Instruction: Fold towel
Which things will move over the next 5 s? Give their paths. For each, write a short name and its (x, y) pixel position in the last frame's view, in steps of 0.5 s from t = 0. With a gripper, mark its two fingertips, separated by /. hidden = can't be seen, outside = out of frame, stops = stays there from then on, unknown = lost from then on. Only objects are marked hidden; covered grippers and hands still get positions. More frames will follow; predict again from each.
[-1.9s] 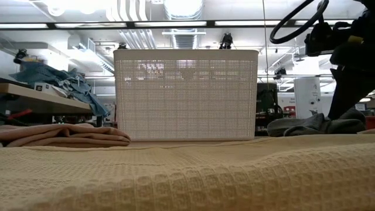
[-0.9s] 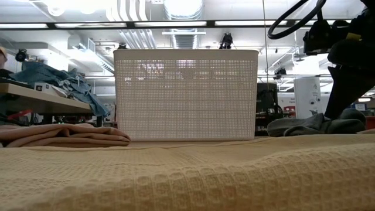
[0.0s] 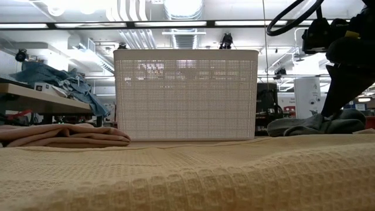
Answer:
yellow waffle towel: (193, 171) (193, 171) (193, 172) (193, 172) (193, 172) (193, 172) (194, 171) (195, 170) (193, 172) (193, 171) (201, 170)
right gripper: (325, 117)/(322, 114) (338, 123)/(332, 119) (364, 142)/(358, 138) (344, 122)/(339, 120) (356, 93)/(351, 90) (339, 100)/(333, 97) (334, 140)/(326, 136) (326, 124)/(319, 121) (353, 137)/(345, 132) (354, 143)/(342, 138) (361, 130)/(355, 127)

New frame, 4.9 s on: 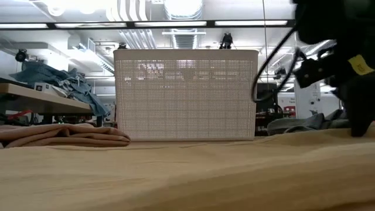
yellow waffle towel: (199, 171) (210, 166) (205, 167) (200, 169) (196, 170) (196, 170) (197, 170) (204, 164) (203, 160) (196, 164) (189, 167)
right gripper: (359, 137)/(353, 134) (371, 103)/(366, 99) outside outside outside outside outside outside (353, 103)/(347, 100) (359, 104)/(354, 101) (362, 103)/(357, 100)

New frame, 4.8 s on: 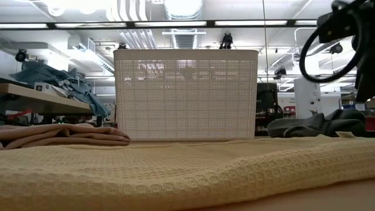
yellow waffle towel: (189, 167) (189, 167) (189, 167) (189, 168) (190, 171) (190, 171) (189, 172) (188, 172) (185, 162) (188, 153) (179, 141)
left gripper: outside outside outside outside outside outside outside (189, 154)/(122, 137) (150, 157)/(107, 142) (135, 157)/(103, 144) (104, 148)/(84, 136)
right gripper: (362, 103)/(357, 100) outside outside outside outside outside outside outside (374, 139)/(370, 131) (343, 134)/(335, 126) (300, 126)/(321, 122)

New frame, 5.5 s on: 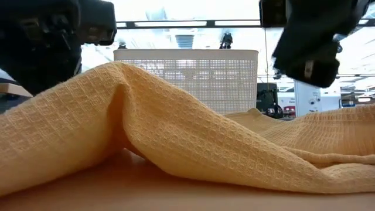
yellow waffle towel: (177, 136) (177, 136) (177, 137) (176, 140) (176, 140) (176, 140) (176, 141) (183, 136) (196, 126) (193, 137) (182, 165)
left gripper: (59, 120)/(44, 109) (75, 120)/(57, 108) (92, 127)/(73, 115) (108, 154)/(92, 144) (108, 154)/(92, 144) (108, 154)/(92, 144) (108, 154)/(92, 144) (110, 154)/(95, 145) (116, 154)/(101, 144) (104, 162)/(93, 148) (101, 164)/(91, 150)
right gripper: (323, 86)/(280, 67) (342, 112)/(308, 99) (353, 123)/(326, 120) (331, 96)/(307, 107) (309, 152)/(298, 128) (270, 147)/(269, 133) (277, 151)/(273, 139) (258, 126)/(252, 119) (266, 86)/(260, 82) (289, 97)/(283, 90) (297, 155)/(290, 148)

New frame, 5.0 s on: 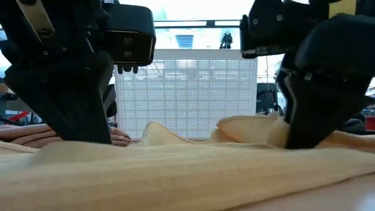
yellow waffle towel: (182, 165) (183, 166) (187, 164) (193, 160) (199, 155) (215, 137) (217, 128) (215, 123) (202, 121) (176, 117) (130, 131)
left gripper: (101, 164)/(91, 150) (85, 169)/(78, 153) (75, 172)/(70, 155) (75, 172)/(71, 155) (75, 172)/(71, 155) (33, 99)/(38, 88) (60, 130)/(59, 121) (104, 140)/(89, 131) (171, 40)/(121, 33) outside outside
right gripper: (297, 155)/(290, 148) (282, 142)/(275, 137) (272, 129)/(265, 125) (269, 116)/(262, 112) (266, 103)/(260, 99) (252, 50)/(247, 46) outside outside outside outside outside

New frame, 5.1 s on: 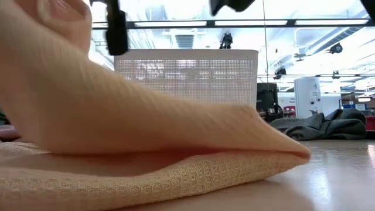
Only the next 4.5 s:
yellow waffle towel: (120, 135) (110, 156) (105, 166) (105, 165) (105, 165) (105, 165) (105, 165) (105, 165) (102, 164) (95, 171)

